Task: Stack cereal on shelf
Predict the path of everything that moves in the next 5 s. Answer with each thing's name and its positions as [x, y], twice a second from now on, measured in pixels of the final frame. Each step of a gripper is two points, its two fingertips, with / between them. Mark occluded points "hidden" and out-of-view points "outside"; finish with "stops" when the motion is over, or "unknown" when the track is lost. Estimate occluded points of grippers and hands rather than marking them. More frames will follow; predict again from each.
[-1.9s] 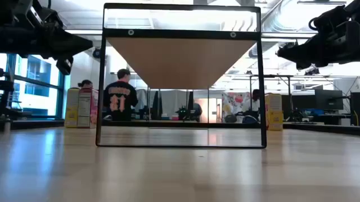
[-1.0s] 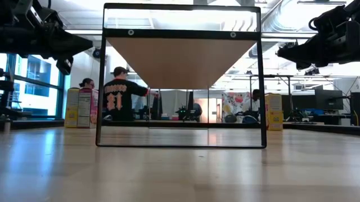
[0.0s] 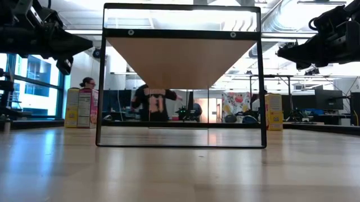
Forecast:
robot's left gripper: [92, 44]/[92, 44] [92, 44]/[92, 44] [92, 38]/[92, 38] [92, 19]/[92, 19] [106, 32]/[112, 24] [99, 69]/[113, 67] [91, 81]/[106, 82] [91, 88]/[106, 89] [93, 88]/[108, 89] [88, 91]/[103, 93] [95, 90]/[109, 93]

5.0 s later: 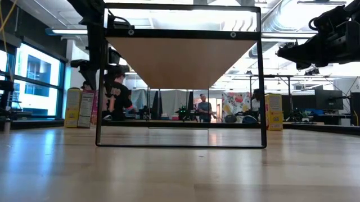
robot's left gripper: [95, 90]/[109, 93] [97, 90]/[109, 93] [104, 91]/[117, 92] [101, 85]/[113, 86] [93, 79]/[107, 79] [84, 90]/[100, 90] [85, 88]/[100, 89] [84, 88]/[99, 90] [90, 88]/[105, 88] [87, 88]/[102, 88] [86, 90]/[101, 90]

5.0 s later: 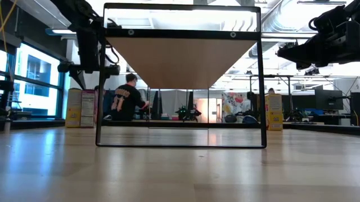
pink cereal box: [90, 108] [89, 108] [90, 108] [93, 108] [98, 109] [101, 109] stops
robot's left gripper: [86, 90]/[101, 90] [83, 91]/[99, 93] [85, 92]/[100, 92] [90, 92]/[102, 92] [96, 91]/[110, 91] [98, 90]/[112, 89] [98, 85]/[112, 84] [100, 86]/[114, 85] [97, 85]/[115, 84] [95, 88]/[114, 86] [91, 99]/[111, 96]

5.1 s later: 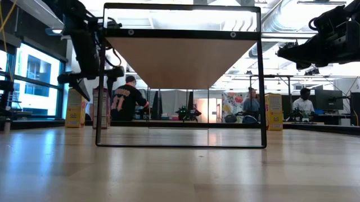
pink cereal box: [102, 108] [101, 108] [105, 100] [114, 78] [138, 37] hidden hidden hidden hidden hidden hidden
robot's left gripper: [91, 100]/[111, 97] [95, 101]/[114, 97] [97, 101]/[113, 97] [107, 78]/[115, 74] [132, 24]/[138, 19] [153, 38]/[159, 35] [157, 50]/[165, 48] [156, 51]/[166, 48] [161, 47]/[174, 42] [156, 21]/[167, 15] [139, 38]/[139, 38]

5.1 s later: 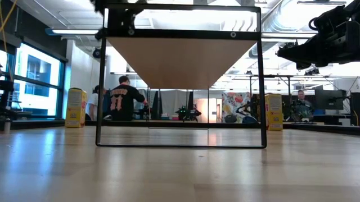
robot's left gripper: [140, 43]/[140, 43] [154, 64]/[154, 64] [158, 62]/[158, 62] [140, 38]/[140, 38] [138, 22]/[138, 22] [138, 19]/[138, 19] [136, 11]/[136, 11] [127, 0]/[127, 0] [128, 6]/outside [124, 2]/outside outside
robot's right gripper: [278, 54]/[278, 54] [278, 54]/[278, 54] [278, 54]/[278, 54] [278, 54]/[278, 54] [278, 54]/[278, 54] [278, 45]/[278, 45] [281, 9]/[281, 9] [264, 11]/[264, 11] [255, 4]/[256, 13] [254, 11]/[265, 29] [254, 13]/[265, 32]

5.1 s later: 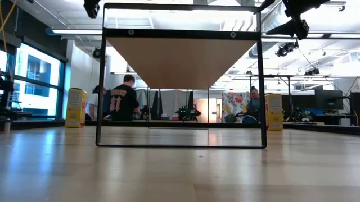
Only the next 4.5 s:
robot's right gripper: [254, 13]/[265, 32] [251, 12]/[261, 32] [250, 16]/[260, 35] [251, 22]/[262, 40] [252, 24]/[263, 42] [253, 29]/[266, 47] stops

